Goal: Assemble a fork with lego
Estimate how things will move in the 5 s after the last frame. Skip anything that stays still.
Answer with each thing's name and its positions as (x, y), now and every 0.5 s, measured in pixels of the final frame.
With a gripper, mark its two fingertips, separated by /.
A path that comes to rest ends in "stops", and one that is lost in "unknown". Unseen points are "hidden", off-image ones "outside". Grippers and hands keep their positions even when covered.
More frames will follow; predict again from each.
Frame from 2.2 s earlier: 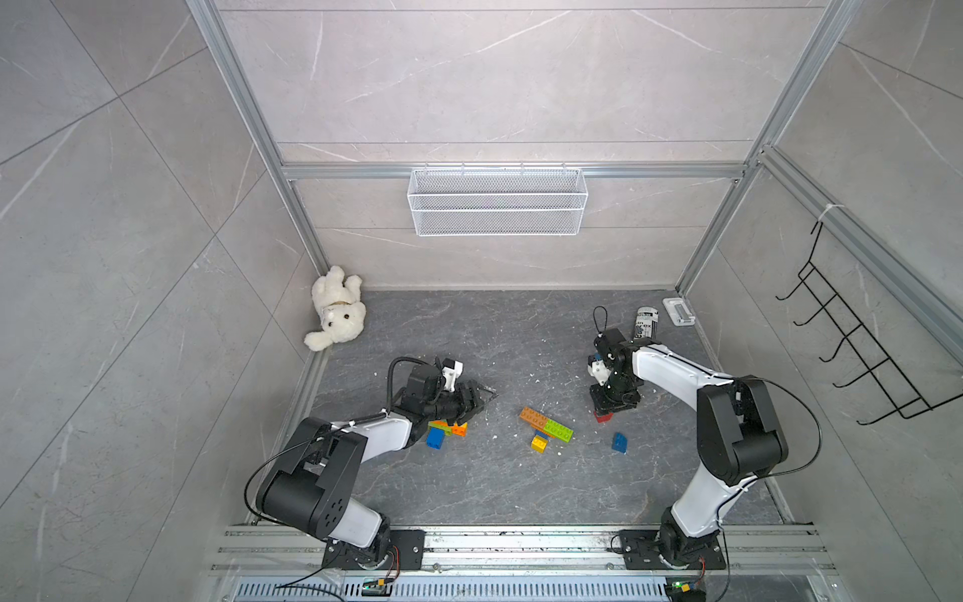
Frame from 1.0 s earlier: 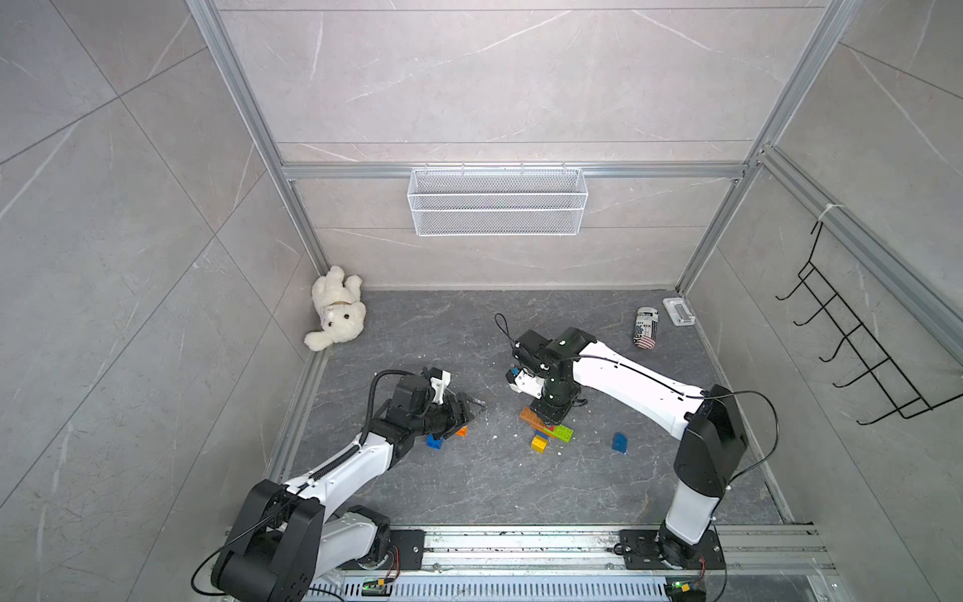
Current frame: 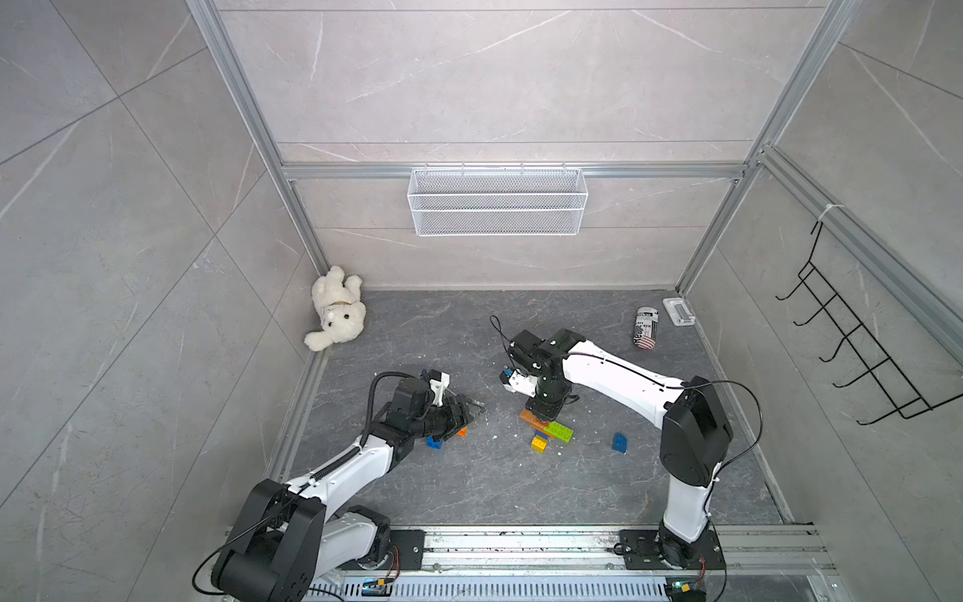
robot's right gripper: (543, 419)/(549, 408) (545, 424)/(551, 413) (546, 425)/(551, 415) (545, 421)/(549, 411) (541, 416)/(544, 405) (536, 416)/(539, 405) (533, 420)/(538, 403) (578, 419)/(587, 398) (613, 439)/(623, 414) (613, 443)/(623, 421) (617, 461)/(626, 441)

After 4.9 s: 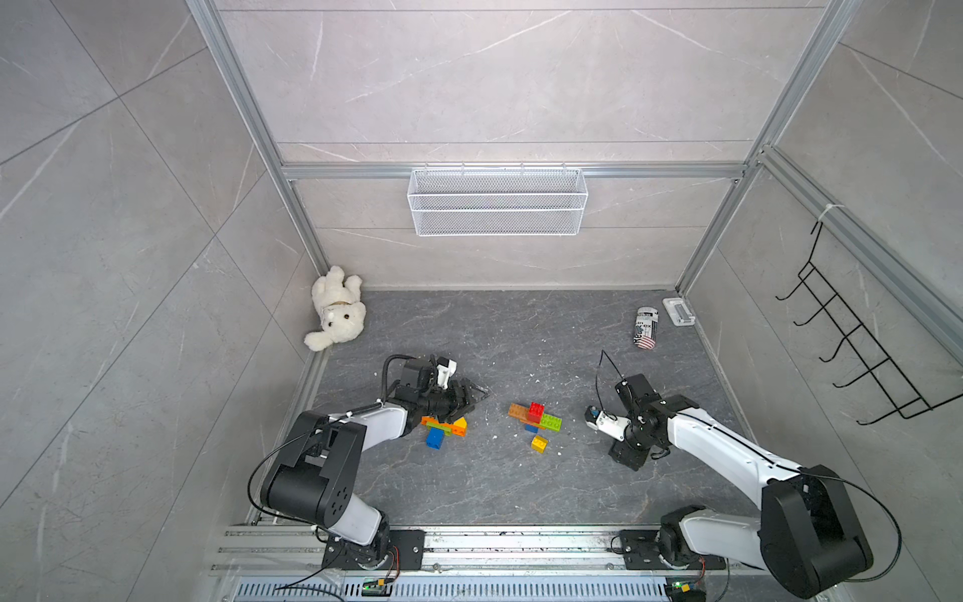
blue lego brick: hidden hidden (594, 427) (594, 427) (594, 427) (592, 422) (579, 408) (562, 413) hidden hidden hidden
robot's left gripper: (475, 406)/(488, 394) (475, 405)/(488, 394) (472, 406)/(487, 395) (472, 407)/(487, 396) (472, 408)/(487, 397) (473, 410)/(487, 398) (491, 403)/(505, 393) (514, 415)/(526, 407) stops
robot's right gripper: (617, 461)/(627, 438) (605, 446)/(611, 435) (590, 432)/(598, 422) (593, 429)/(603, 416) (593, 430)/(602, 419) (591, 430)/(598, 421) (580, 406)/(587, 397) (560, 419)/(565, 408) (556, 425)/(560, 414) stops

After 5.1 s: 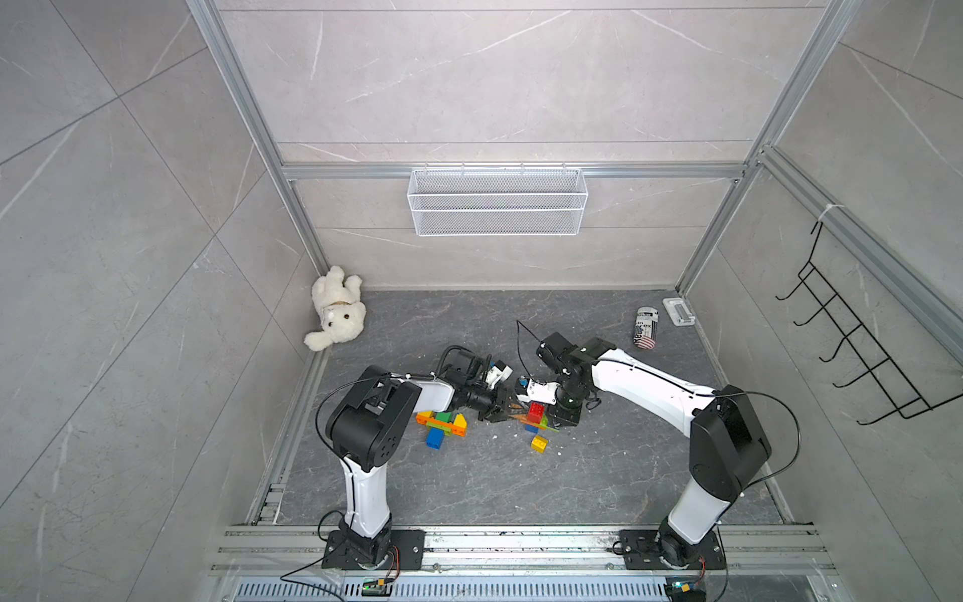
robot's left gripper: (521, 417)/(528, 413) (522, 416)/(528, 412) (523, 415)/(528, 412) (521, 418)/(526, 414) (520, 419)/(527, 414) (518, 418)/(526, 413) (515, 419)/(525, 413) (514, 415)/(524, 409) (499, 412)/(512, 404) (478, 429)/(493, 424) (500, 455)/(524, 460)
robot's right gripper: (555, 426)/(557, 414) (556, 427)/(558, 416) (557, 428)/(560, 417) (555, 425)/(558, 414) (555, 425)/(558, 414) (555, 426)/(558, 414) (554, 426)/(559, 411) (554, 426)/(559, 410) (556, 416)/(564, 398) (553, 443)/(570, 434) (568, 440)/(588, 437)

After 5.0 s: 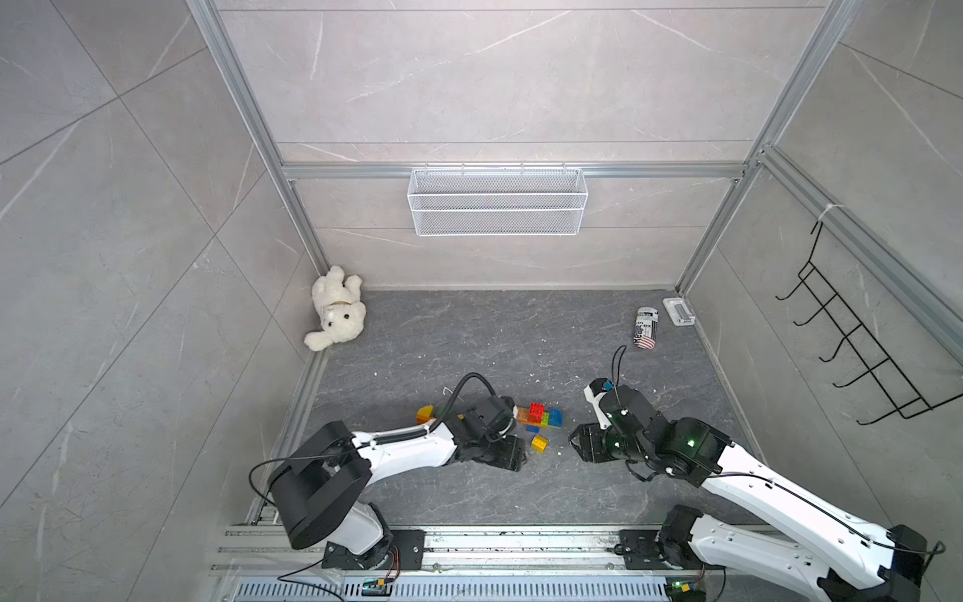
yellow lego brick: (539, 444) hidden hidden hidden hidden hidden hidden hidden hidden (481, 397) (481, 397)
robot's left gripper: (503, 454)/(527, 460) (528, 442)/(556, 452) (523, 442)/(546, 449) (532, 442)/(549, 448) (535, 444)/(548, 449) (536, 443)/(548, 448) (507, 454)/(520, 456) (465, 422)/(477, 415) (476, 403)/(487, 395) (474, 406)/(496, 391) (463, 363)/(483, 378)

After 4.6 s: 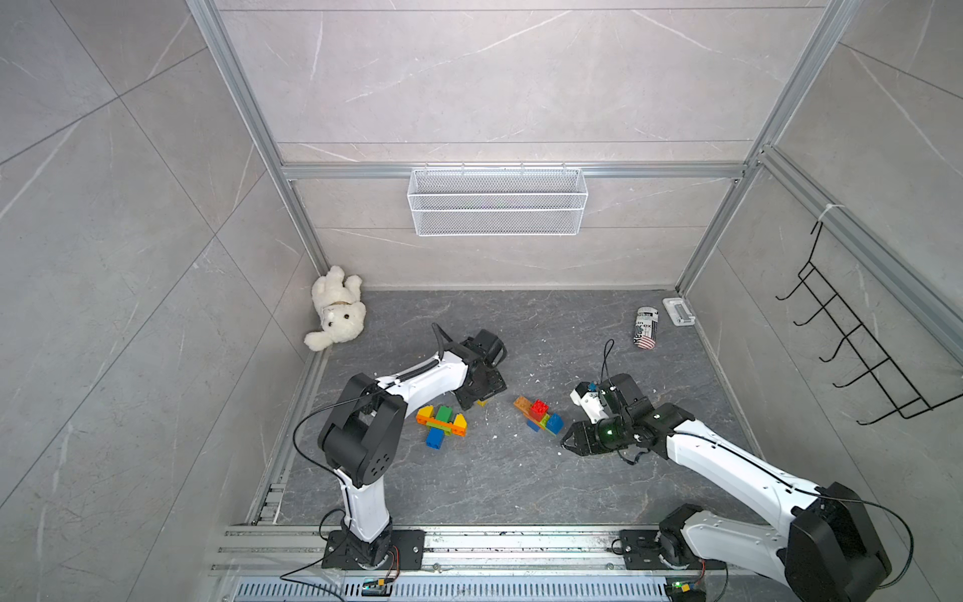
robot's left gripper: (472, 401)/(497, 388) (465, 365)/(480, 384) (474, 377)/(470, 399) (489, 398)/(481, 415) (491, 395)/(484, 408) (488, 397)/(484, 407) (490, 388)/(487, 398) stops
robot's right gripper: (561, 444)/(575, 442) (561, 444)/(574, 442) (559, 444)/(572, 442) (555, 446)/(566, 444) (554, 446)/(564, 445) (553, 446)/(563, 445) (554, 438)/(571, 442) (558, 424)/(570, 439) (546, 418)/(551, 432) (544, 417)/(546, 428) (529, 409)/(534, 418)

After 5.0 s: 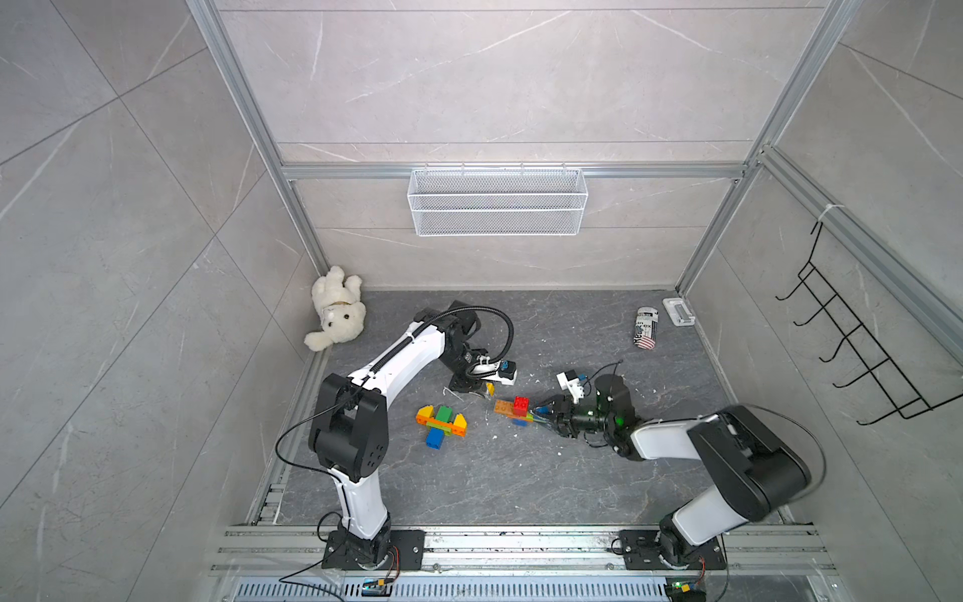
yellow lego brick: (487, 388) (483, 399) (495, 403) (498, 411) hidden hidden hidden hidden hidden hidden hidden
robot's left gripper: (493, 386)/(489, 398) (488, 398)/(485, 410) (501, 403)/(498, 415) (503, 411)/(502, 423) stops

